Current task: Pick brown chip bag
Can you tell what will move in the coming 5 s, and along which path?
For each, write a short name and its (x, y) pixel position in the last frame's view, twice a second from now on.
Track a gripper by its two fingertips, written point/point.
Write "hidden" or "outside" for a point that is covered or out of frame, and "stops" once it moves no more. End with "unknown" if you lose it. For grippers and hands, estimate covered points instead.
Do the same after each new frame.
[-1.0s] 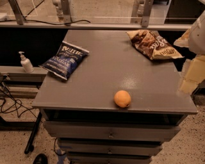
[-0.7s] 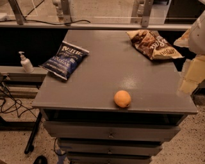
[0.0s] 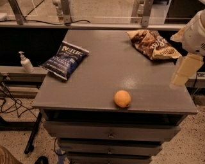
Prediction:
brown chip bag: (153, 45) (153, 45) (153, 45) (153, 45) (153, 45) (153, 44) (153, 44) (152, 42) (150, 41) (144, 40) (142, 39)
robot gripper: (173, 87)/(171, 38) (171, 74)/(173, 29) (172, 62)/(178, 21) (169, 57)/(182, 22) (164, 57)/(179, 28) (160, 59)/(171, 36) (155, 60)/(164, 44) (155, 57)/(157, 51) (157, 52)/(158, 48) (154, 45)/(155, 41) (154, 37)/(154, 33)

